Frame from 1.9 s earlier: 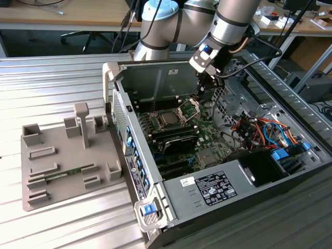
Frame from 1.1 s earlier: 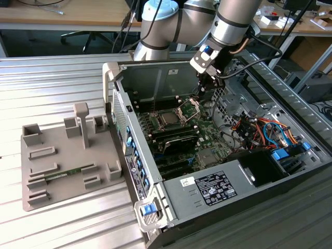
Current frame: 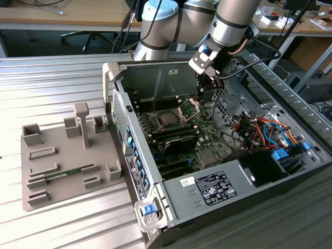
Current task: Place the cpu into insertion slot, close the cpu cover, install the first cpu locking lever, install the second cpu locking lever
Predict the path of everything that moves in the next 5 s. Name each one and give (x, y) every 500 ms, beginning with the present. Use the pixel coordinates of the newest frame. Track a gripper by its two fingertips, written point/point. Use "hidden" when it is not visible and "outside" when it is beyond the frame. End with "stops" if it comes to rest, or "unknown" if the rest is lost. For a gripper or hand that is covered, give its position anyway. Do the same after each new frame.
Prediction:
metal CPU socket cover: (188, 109) (188, 109) (188, 109) (188, 109) (188, 109) (188, 109) (186, 108) (184, 108) (182, 109) (179, 110) (177, 110)
gripper: (200, 94)/(200, 94) (199, 95)/(199, 95) (201, 97)/(201, 97) (204, 98)/(204, 98) (204, 101)/(204, 101) (201, 102)/(201, 102) (196, 103)/(196, 103) (195, 104)/(194, 104) (191, 104)/(191, 104) (188, 105)/(188, 105) (184, 107)/(184, 106)

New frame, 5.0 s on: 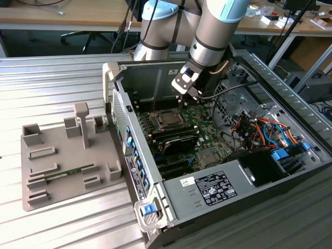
metal CPU socket cover: (177, 110) (175, 112) (173, 115) (171, 118) stops
gripper: (184, 107)/(184, 106) (181, 109)/(181, 109) (175, 112)/(174, 112) (169, 115)/(168, 115) (167, 117)/(167, 117) (166, 118)/(166, 118) (167, 116)/(167, 116) (168, 115)/(168, 115) (172, 113)/(172, 113) (174, 109)/(174, 109) (175, 106)/(175, 106)

